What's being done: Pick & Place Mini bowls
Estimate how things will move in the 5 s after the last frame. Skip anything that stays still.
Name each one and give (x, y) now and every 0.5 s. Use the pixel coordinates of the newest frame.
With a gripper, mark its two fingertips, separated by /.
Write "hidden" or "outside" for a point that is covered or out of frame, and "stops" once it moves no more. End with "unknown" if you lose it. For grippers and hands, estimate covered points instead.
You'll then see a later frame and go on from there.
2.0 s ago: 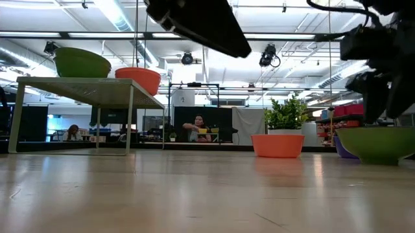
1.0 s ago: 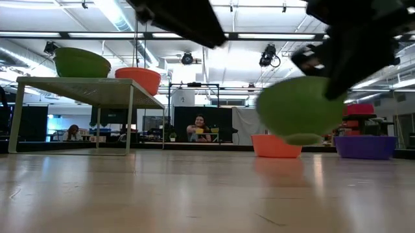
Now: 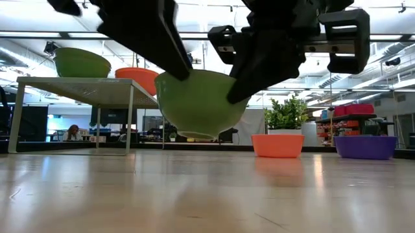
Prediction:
green bowl: (202, 105) (200, 108) (192, 86) (180, 47) (161, 18) (116, 25) (89, 39) (86, 47) (84, 54) (82, 58) (81, 57)
robot's left gripper: (187, 71)/(182, 76) (182, 93)/(177, 95) (174, 95)/(174, 95) (160, 88)/(160, 88) outside (131, 7)/(131, 7) (99, 28)/(100, 27) (96, 43)/(96, 43) (92, 50)/(92, 50) (89, 54)/(89, 54) (86, 54)/(88, 55)
robot's right gripper: (232, 100)/(231, 99) (235, 102)/(234, 102) (231, 94)/(217, 90) (285, 102)/(267, 95) (313, 131)/(299, 126) (313, 127)/(298, 124) (308, 119)/(294, 116) stops

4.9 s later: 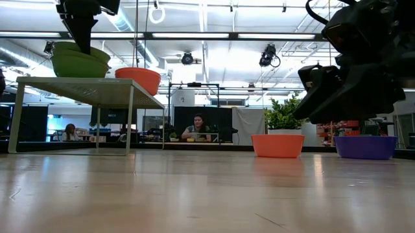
robot's left gripper: (87, 54)/(88, 55) (94, 40)/(97, 38) (99, 37)/(99, 37) (106, 44)/(106, 44) (109, 53)/(109, 53) (109, 53)/(109, 53) (135, 31)/(135, 31) (205, 30)/(205, 30) (271, 77)/(272, 77) stops
robot's right gripper: (309, 120)/(295, 117) (309, 120)/(295, 117) (309, 120)/(295, 117) (309, 120)/(295, 117) (311, 123)/(297, 120) (311, 124)/(297, 121) (311, 124)/(297, 121) (338, 106)/(333, 106) (347, 132)/(352, 130) (342, 139)/(346, 138) (350, 140)/(350, 140)

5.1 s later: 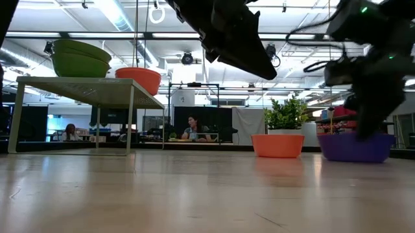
purple bowl: (356, 148) (357, 93) (338, 89) (335, 87) (327, 86) (293, 78) (222, 32) (152, 42) (124, 71) (120, 78) (120, 79)
robot's left gripper: (272, 76)/(274, 75) (290, 57)/(300, 49) (312, 54)/(313, 38) (314, 60)/(315, 52) (314, 51)/(314, 50) (296, 59)/(296, 59) (224, 17)/(224, 17) (159, 34)/(159, 34) (134, 67)/(135, 67) (132, 73)/(133, 73) (132, 74)/(133, 74)
robot's right gripper: (360, 138)/(360, 138) (405, 65)/(405, 65) (391, 67)/(391, 67) (389, 61)/(388, 62) (377, 52)/(373, 53) (378, 1)/(344, 14) (388, 45)/(360, 53) (387, 49)/(363, 56) (369, 48)/(348, 54) (363, 51)/(343, 56) (363, 51)/(343, 56)

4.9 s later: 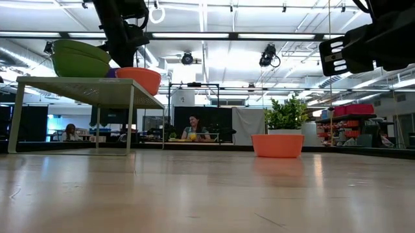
orange bowl: (278, 146) (278, 146) (278, 146) (278, 146) (278, 146) (279, 146) (262, 123) (239, 94) (215, 71) (183, 71) (151, 72)
robot's left gripper: (132, 74)/(133, 74) (131, 74)/(138, 73) (174, 53)/(180, 49) (228, 45)/(233, 38) (279, 99)/(287, 99) (277, 135)/(283, 137) (273, 139)/(275, 140) (275, 126)/(275, 127) (213, 56)/(213, 56) (160, 40)/(161, 40) (156, 62)/(157, 62)
robot's right gripper: (363, 51)/(343, 56) (363, 51)/(343, 56) (357, 60)/(339, 64) (342, 51)/(329, 55) (332, 58)/(325, 61) (333, 62)/(326, 65) (334, 63)/(327, 66) (334, 64)/(327, 67) (334, 65)/(327, 68) stops

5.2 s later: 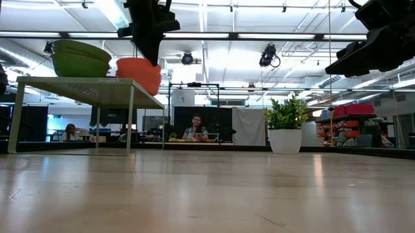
purple bowl: hidden hidden hidden hidden hidden hidden hidden (380, 132) (296, 86) (285, 83) (270, 77)
robot's left gripper: (155, 65)/(156, 65) (153, 66)/(157, 66) (169, 43)/(174, 41) (241, 35)/(244, 33) (258, 89)/(262, 88) (258, 93)/(261, 92) (257, 94)/(261, 93) (287, 59)/(290, 56) (294, 59)/(296, 41) (290, 52)/(290, 49) (284, 47)/(284, 46)
robot's right gripper: (334, 67)/(327, 70) (334, 67)/(327, 70) (334, 67)/(327, 70) (334, 68)/(327, 72) (411, 59)/(386, 73) outside outside outside (348, 74)/(347, 74) (337, 69)/(334, 69) outside/(317, 5)

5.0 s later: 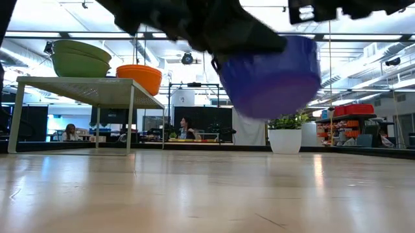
purple bowl: (270, 77) (197, 13) (145, 30) (126, 60) (124, 67) (124, 69) stops
robot's left gripper: (284, 47)/(284, 46) outside (157, 20)/(157, 20) (144, 64)/(144, 64) (141, 72)/(142, 72) (138, 71)/(139, 71) (137, 72)/(138, 72) (136, 72)/(137, 73) (131, 73)/(138, 73) (135, 72)/(136, 72) (136, 70)/(136, 70)
robot's right gripper: outside/(317, 5) (350, 57)/(333, 58) (333, 58)/(324, 59) (333, 59)/(325, 60) stops

